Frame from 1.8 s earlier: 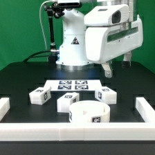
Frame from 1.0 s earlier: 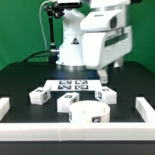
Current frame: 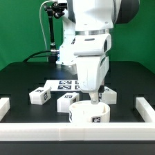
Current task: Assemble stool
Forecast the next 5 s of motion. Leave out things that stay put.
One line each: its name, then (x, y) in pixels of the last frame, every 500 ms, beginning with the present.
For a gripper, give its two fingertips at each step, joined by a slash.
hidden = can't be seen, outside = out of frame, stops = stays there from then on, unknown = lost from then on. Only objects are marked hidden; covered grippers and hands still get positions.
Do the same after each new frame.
round white stool seat: (90, 113) (90, 113) (89, 113) (89, 113) (88, 113) (88, 114) (87, 115) (85, 115) (102, 116) (120, 118) (126, 118)
gripper: (96, 102)/(100, 93) (93, 107)/(98, 97) (92, 108)/(97, 98) (90, 107)/(96, 97) (85, 112)/(92, 101) (88, 111)/(91, 104) (89, 108)/(90, 107) (89, 107)/(90, 107) (105, 108)/(105, 107) (125, 111)/(125, 110) (129, 111)/(129, 111)

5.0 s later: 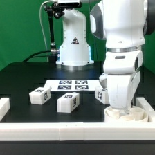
gripper: (129, 111)/(129, 111) (125, 113)/(129, 105) (121, 97)/(127, 88) (101, 97)/(110, 90) (101, 97)/(112, 90) (99, 97)/(119, 92) (99, 97)/(122, 93) (105, 94)/(129, 93) (101, 93)/(125, 93) (97, 91)/(121, 90) (97, 92)/(119, 92)

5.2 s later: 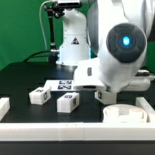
white stool leg with tags: (106, 95) (106, 95) (106, 95) (106, 95) (107, 93) (107, 83) (109, 83) (113, 77) (118, 77) (126, 78) (127, 80)
gripper: (97, 91)/(119, 91) (97, 93)/(119, 92) (97, 97)/(119, 96) (100, 97)/(117, 96) (102, 96)/(113, 96) (101, 81)/(113, 80) (103, 85)/(115, 85) (107, 77)/(120, 76) (110, 79)/(123, 78) (122, 76)/(136, 74) (121, 78)/(135, 76)

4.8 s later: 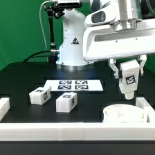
round white stool seat: (125, 117) (125, 117) (125, 117) (125, 117) (125, 117) (125, 117) (125, 116) (124, 116) (123, 115) stops
white stool leg with tags: (129, 79) (125, 82) (124, 85) (123, 88) (127, 93) (128, 94) (129, 96) (128, 99) (126, 101) (125, 100) (127, 102)
gripper: (122, 77)/(136, 76) (118, 80)/(132, 79) (118, 83)/(132, 82) (116, 85)/(130, 84) (121, 91)/(135, 89) (121, 91)/(135, 90) (121, 94)/(135, 93) (124, 97)/(137, 96) (118, 98)/(131, 97) (118, 97)/(131, 97) (112, 97)/(138, 96)

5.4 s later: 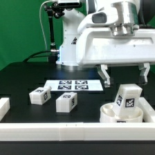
white stool leg with tags: (127, 102) (127, 102) (127, 102) (127, 102) (127, 102) (127, 102) (127, 102) (127, 102) (126, 101) (125, 101) (122, 102)
gripper: (112, 84)/(139, 83) (110, 84)/(138, 82) (117, 86)/(143, 82) (121, 85)/(146, 79) (119, 89)/(136, 81) (122, 91)/(129, 82) (128, 94)/(121, 85) (129, 96)/(119, 86) (126, 94)/(120, 88) (123, 94)/(122, 88) (116, 93)/(122, 89)

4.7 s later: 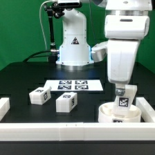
round white stool seat: (120, 115) (119, 115) (120, 115) (120, 115) (123, 115) (125, 115) stops
white stool leg with tags: (124, 101) (122, 102) (122, 102) (121, 102) (124, 102) (128, 102) (132, 102) (134, 103) stops
gripper: (120, 94)/(121, 89) (115, 93)/(124, 90) (115, 93)/(128, 90) (112, 92)/(127, 91) (113, 91)/(128, 91) (124, 91)/(137, 91) (131, 90)/(141, 92) (132, 89)/(143, 92) (129, 81)/(148, 82) (128, 80)/outside (129, 80)/outside

